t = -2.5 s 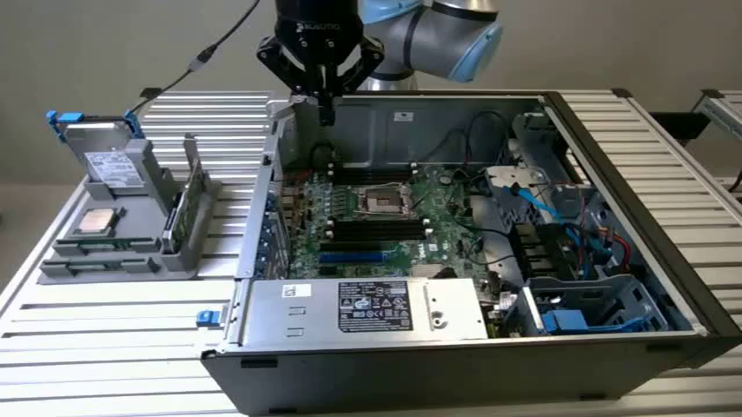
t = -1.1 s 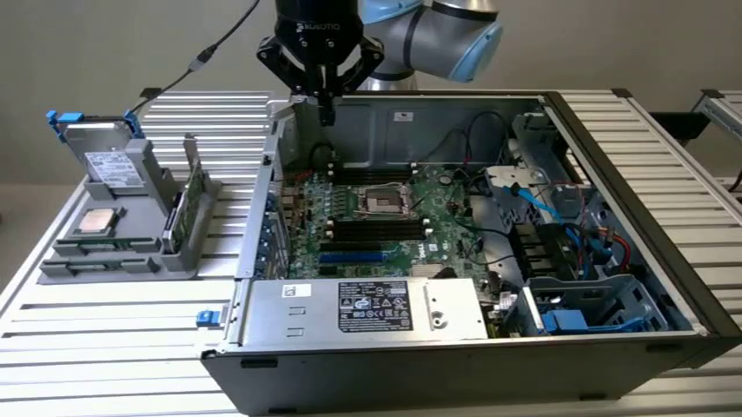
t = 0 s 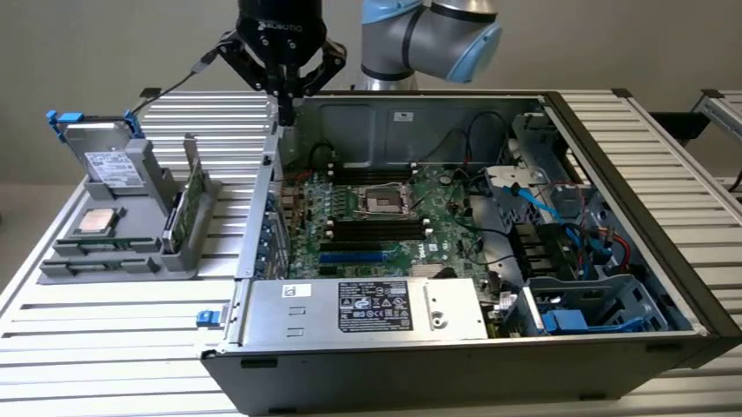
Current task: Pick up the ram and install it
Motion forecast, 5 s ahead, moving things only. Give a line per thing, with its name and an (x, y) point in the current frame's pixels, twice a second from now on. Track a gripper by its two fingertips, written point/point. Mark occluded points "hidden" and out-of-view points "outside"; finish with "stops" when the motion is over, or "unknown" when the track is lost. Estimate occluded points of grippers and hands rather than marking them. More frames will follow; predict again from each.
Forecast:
gripper: (288, 119)/(288, 119) (278, 119)/(278, 119) (259, 119)/(259, 119) (239, 119)/(239, 119) (219, 120)/(219, 120) (199, 120)/(199, 120) (180, 123)/(180, 123) (162, 127)/(162, 127) (143, 130)/(142, 130) (127, 133)/(126, 133) (113, 139)/(112, 139)

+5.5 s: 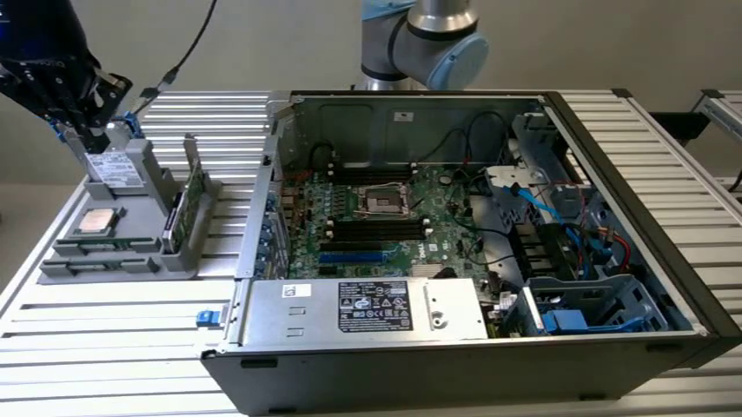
gripper: (98, 146)/(98, 146) (85, 154)/(84, 154) (76, 163)/(76, 163) (77, 169)/(77, 169) (71, 178)/(71, 178) (68, 185)/(67, 185) stops

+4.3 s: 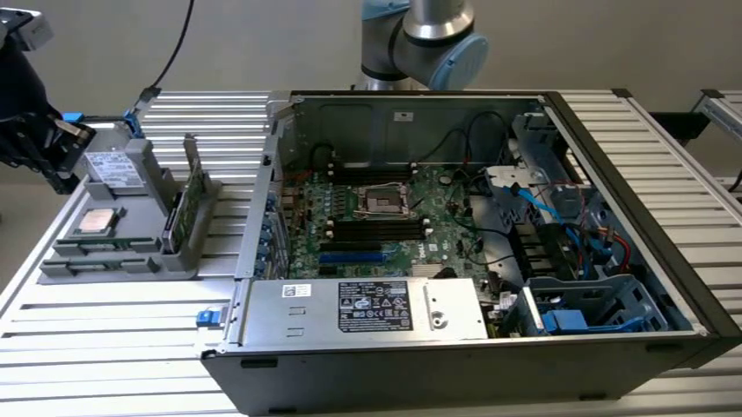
gripper: (68, 186)/(68, 186) (67, 187)/(67, 187) (66, 189)/(66, 189) (65, 191)/(65, 191) (64, 194)/(64, 194) (64, 196)/(64, 196) (64, 198)/(63, 198) (63, 201)/(63, 201) (63, 203)/(63, 203) stops

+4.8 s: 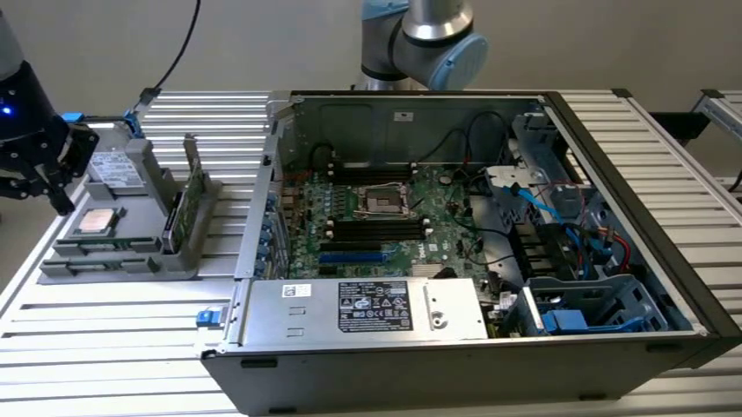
gripper: (63, 207)/(63, 207) (63, 209)/(63, 209) (64, 212)/(63, 212) (64, 214)/(64, 214) (65, 216)/(65, 216) (66, 219)/(66, 219) (68, 221)/(68, 221) (71, 221)/(71, 221) (74, 221)/(73, 221) stops

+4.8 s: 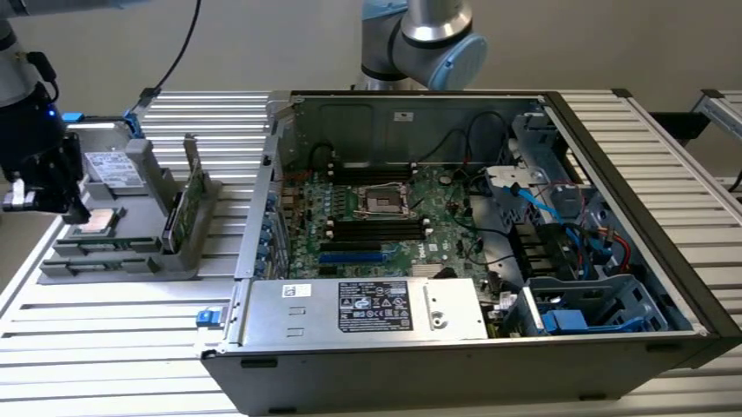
gripper: (77, 219)/(77, 219) (78, 217)/(76, 221) (81, 213)/(75, 227) (84, 217)/(78, 233) (87, 221)/(81, 238) (90, 226)/(84, 242) (93, 231)/(87, 247) (96, 235)/(90, 251) (98, 239)/(93, 255) (101, 244)/(96, 260) (103, 249)/(98, 265)

